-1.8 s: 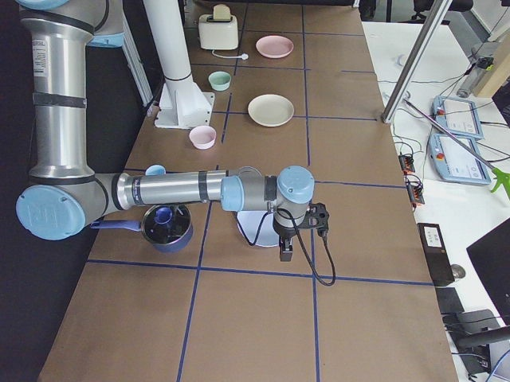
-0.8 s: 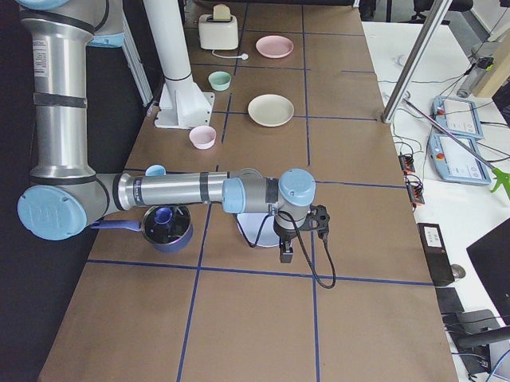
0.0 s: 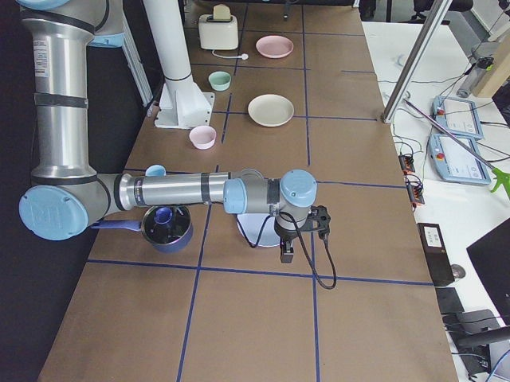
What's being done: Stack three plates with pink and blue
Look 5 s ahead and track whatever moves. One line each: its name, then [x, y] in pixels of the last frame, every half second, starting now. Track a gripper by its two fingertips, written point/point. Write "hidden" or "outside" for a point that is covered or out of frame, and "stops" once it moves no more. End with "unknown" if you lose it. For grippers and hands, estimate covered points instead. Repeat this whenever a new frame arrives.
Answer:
pink plate: [274, 47] [274, 47] [278, 48] [283, 49] [283, 60] [274, 88] [269, 106] stops
left gripper: [286, 263]/[286, 258] [286, 262]/[286, 257] [287, 261]/[287, 256] [287, 261]/[287, 255] [288, 260]/[288, 254] [288, 257]/[288, 252] [288, 253]/[288, 248] [288, 246]/[288, 241] [281, 250]/[280, 245] [274, 254]/[273, 248] [270, 248]/[270, 242]
right gripper: [285, 21]/[285, 18] [282, 36]/[282, 33] [284, 39]/[284, 36] [286, 40]/[286, 37] [285, 50]/[285, 48] [277, 76]/[277, 73] [277, 86]/[277, 83] [290, 72]/[290, 68] [292, 68]/[292, 64] [295, 64]/[295, 60] [297, 60]/[297, 57]

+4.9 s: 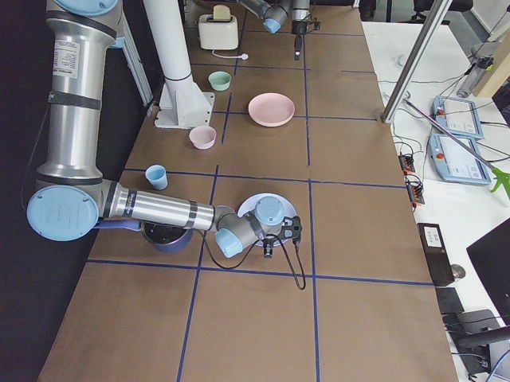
blue plate: [267, 220] [277, 184] [287, 148] [288, 125] [280, 116] [271, 108] stops
left gripper: [268, 257]/[268, 251] [278, 215]/[277, 210] [288, 173]/[287, 169] [289, 146]/[287, 143] [280, 136]/[278, 133] [270, 126]/[270, 123] [282, 174]/[280, 171] [294, 224]/[292, 220] [300, 256]/[297, 252] [298, 267]/[295, 263] [296, 270]/[293, 266]

